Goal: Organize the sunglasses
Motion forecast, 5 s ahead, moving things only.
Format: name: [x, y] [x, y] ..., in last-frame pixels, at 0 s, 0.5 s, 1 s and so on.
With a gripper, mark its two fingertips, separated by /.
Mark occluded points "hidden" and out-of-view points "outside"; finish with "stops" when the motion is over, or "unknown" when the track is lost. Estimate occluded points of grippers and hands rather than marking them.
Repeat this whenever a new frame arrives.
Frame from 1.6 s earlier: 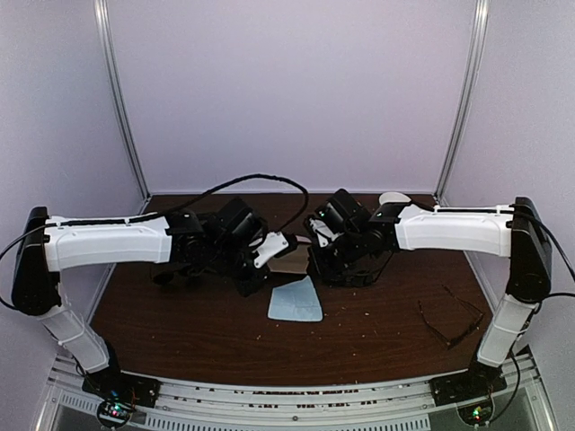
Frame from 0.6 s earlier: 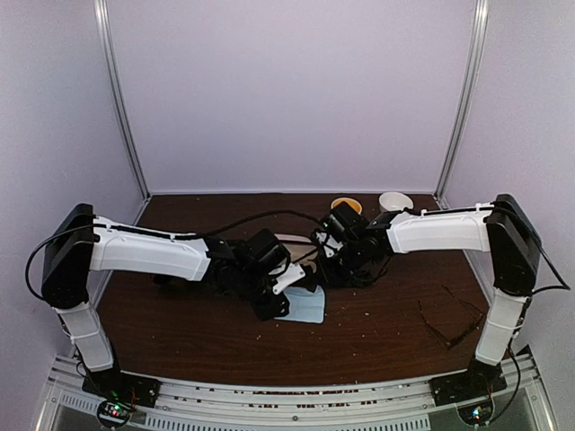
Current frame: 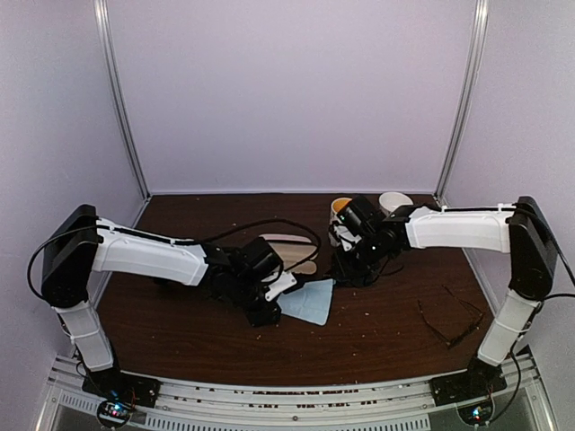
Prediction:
light blue cleaning cloth: [306, 300] [315, 302] [323, 304] [326, 305] [326, 305] [326, 307] [321, 310] [316, 312] stops
robot's left gripper: [272, 311]/[278, 321] [267, 315]/[276, 324] [290, 302]/[299, 309] [292, 299]/[300, 304] [302, 301]/[302, 301] [299, 306]/[299, 306] [290, 312]/[290, 312] [289, 315]/[289, 315] stops
robot's right gripper: [333, 275]/[347, 271] [359, 292]/[374, 288] [355, 297]/[370, 293] [352, 298]/[367, 295] [352, 299]/[367, 296] [353, 299]/[368, 296] [353, 300]/[368, 296] [339, 311]/[353, 303] [323, 345]/[331, 329] [323, 353]/[328, 337] [322, 345]/[326, 333]

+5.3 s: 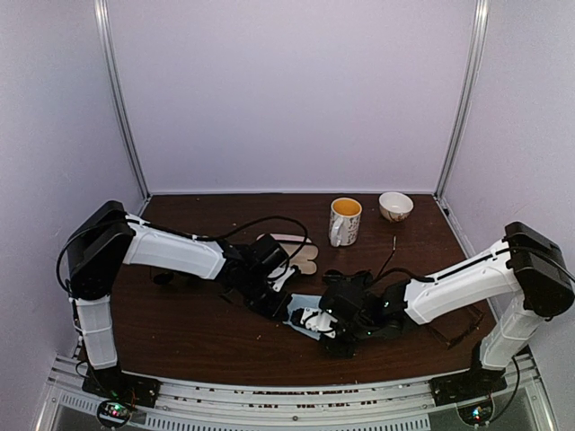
light blue cleaning cloth: [314, 314] [314, 314] [313, 315] [312, 316] [309, 316] [307, 315] [306, 313] [303, 303] [297, 291] [290, 295] [287, 320]
robot's left gripper: [286, 318]/[286, 318] [286, 319]/[286, 319] [286, 314]/[286, 314] [285, 314]/[285, 314] [284, 316]/[284, 316] [284, 316]/[284, 316] [285, 313]/[285, 313] [283, 298]/[283, 298] [268, 275]/[268, 275] [257, 289]/[257, 289] [259, 313]/[259, 313]
robot's right gripper: [321, 341]/[322, 338] [319, 340]/[319, 340] [320, 341]/[320, 341] [318, 349]/[323, 334] [312, 343]/[317, 330] [313, 338]/[315, 334] [317, 334]/[317, 334] [309, 309]/[310, 309] [302, 280]/[302, 280] [296, 297]/[296, 297] [294, 344]/[294, 344]

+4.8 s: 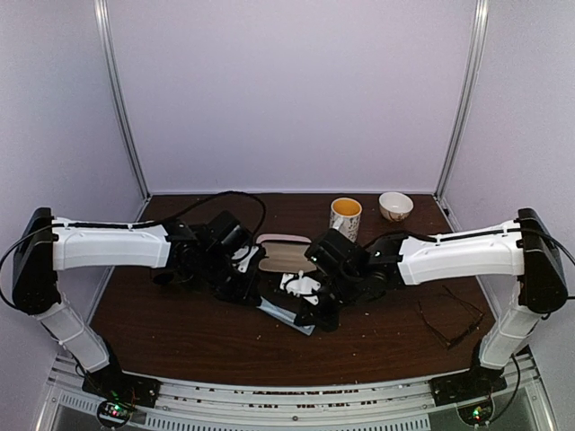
light blue cleaning cloth: [289, 312] [285, 330] stops
robot's left gripper: [258, 302]/[259, 302] [259, 320]/[259, 320] [263, 319]/[263, 319] [259, 322]/[259, 322] [261, 325]/[261, 325] [259, 327]/[259, 327] [262, 324]/[262, 324] [264, 323]/[264, 323] [263, 322]/[264, 322] [259, 315]/[269, 316] [251, 300]/[270, 305]
robot's right gripper: [296, 324]/[296, 324] [290, 354]/[290, 354] [292, 354]/[292, 354] [294, 345]/[294, 345] [291, 355]/[291, 355] [293, 352]/[294, 351] [298, 342]/[298, 342] [300, 341]/[301, 341] [301, 336]/[303, 333] [302, 332]/[304, 329] [305, 325]/[309, 322]

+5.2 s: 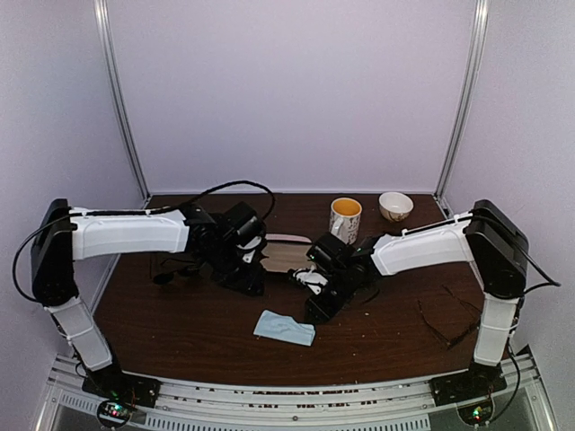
robot's left gripper: [243, 287]/[262, 293] [227, 302]/[238, 310] [250, 331]/[257, 340] [254, 333]/[259, 341] [253, 329]/[258, 336] [263, 328]/[263, 329] stops
robot's right gripper: [307, 321]/[312, 316] [326, 292]/[333, 284] [330, 327]/[335, 315] [325, 326]/[331, 314] [323, 328]/[329, 317] [320, 335]/[326, 322] [315, 357]/[318, 344] [313, 358]/[316, 345] [312, 356]/[314, 344] [309, 350]/[312, 339] [309, 344]/[309, 344]

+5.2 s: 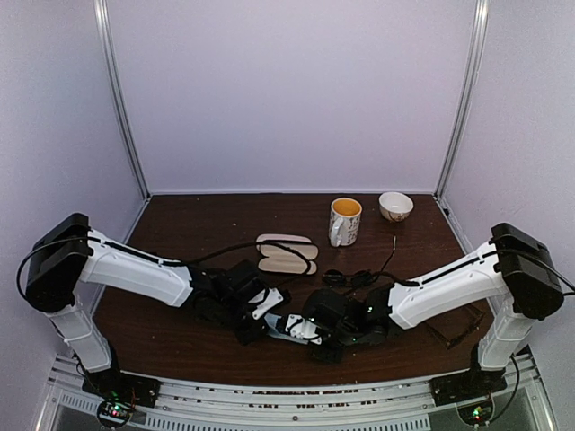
light blue cleaning cloth: [288, 329] [285, 330] [279, 318] [272, 307] [273, 295] [281, 287] [284, 278] [285, 271] stops
robot's left gripper: [265, 333]/[265, 333] [256, 330]/[256, 330] [250, 310]/[250, 310] [243, 306]/[243, 306] [248, 294]/[248, 294] [260, 280]/[260, 280] [263, 274]/[263, 274] [266, 265]/[266, 265] stops
robot's right gripper: [310, 345]/[310, 344] [307, 329]/[307, 329] [304, 312]/[304, 312] [296, 300]/[296, 300] [297, 292]/[297, 291] [304, 281]/[304, 281] [306, 271]/[306, 271] [307, 259]/[307, 259] stops

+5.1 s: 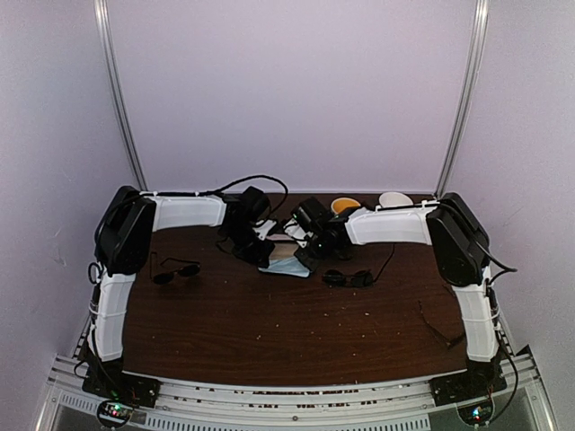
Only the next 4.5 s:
robot's left gripper: [267, 267]/[267, 267] [267, 265]/[267, 265] [265, 265]/[266, 265] [257, 259]/[263, 260] [243, 256]/[255, 259] [228, 255]/[240, 259] [209, 261]/[224, 268] [190, 263]/[218, 277] [190, 269]/[218, 283] [191, 270]/[219, 284]
robot's right gripper: [308, 255]/[308, 255] [307, 256]/[310, 254] [310, 260]/[315, 255] [317, 253]/[326, 246] [339, 249]/[350, 242] [375, 220]/[401, 212] [394, 216]/[432, 217] [385, 257]/[422, 261] [372, 284]/[407, 286] [370, 269]/[391, 268]

